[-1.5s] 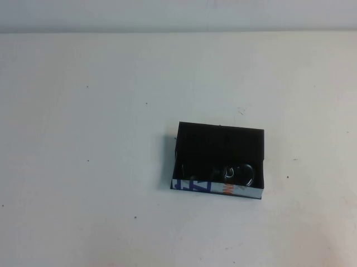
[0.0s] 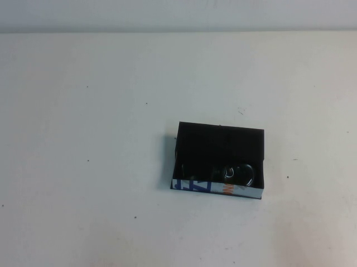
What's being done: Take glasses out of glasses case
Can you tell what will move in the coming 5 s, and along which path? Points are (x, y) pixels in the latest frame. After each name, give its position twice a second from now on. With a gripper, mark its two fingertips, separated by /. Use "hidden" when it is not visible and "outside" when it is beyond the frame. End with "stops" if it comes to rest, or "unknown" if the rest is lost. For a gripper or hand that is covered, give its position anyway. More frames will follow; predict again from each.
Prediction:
black-framed glasses: (218, 175) (218, 175) (218, 175) (220, 181) (220, 181) (220, 181) (220, 181) (229, 136) (291, 146) (332, 181) (319, 194)
robot's right gripper: outside outside (340, 116)/(340, 116) (253, 146)/(253, 146) (216, 170)/(220, 153) (215, 177)/(217, 164) (215, 184)/(217, 173) (222, 150)/(223, 147) (287, 120)/(291, 119) (337, 181)/(342, 182) (316, 192)/(320, 193)

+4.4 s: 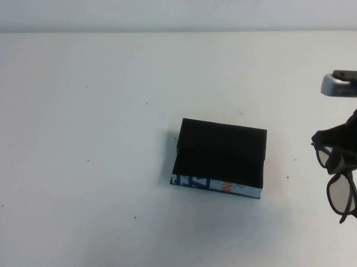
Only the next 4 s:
black-framed glasses: (335, 179) (320, 191) (315, 206) (314, 202) (312, 199) stops
robot's right gripper: (338, 177)/(342, 177) (318, 188)/(322, 189) (309, 199)/(320, 200) (324, 157)/(332, 158) outside outside outside outside outside

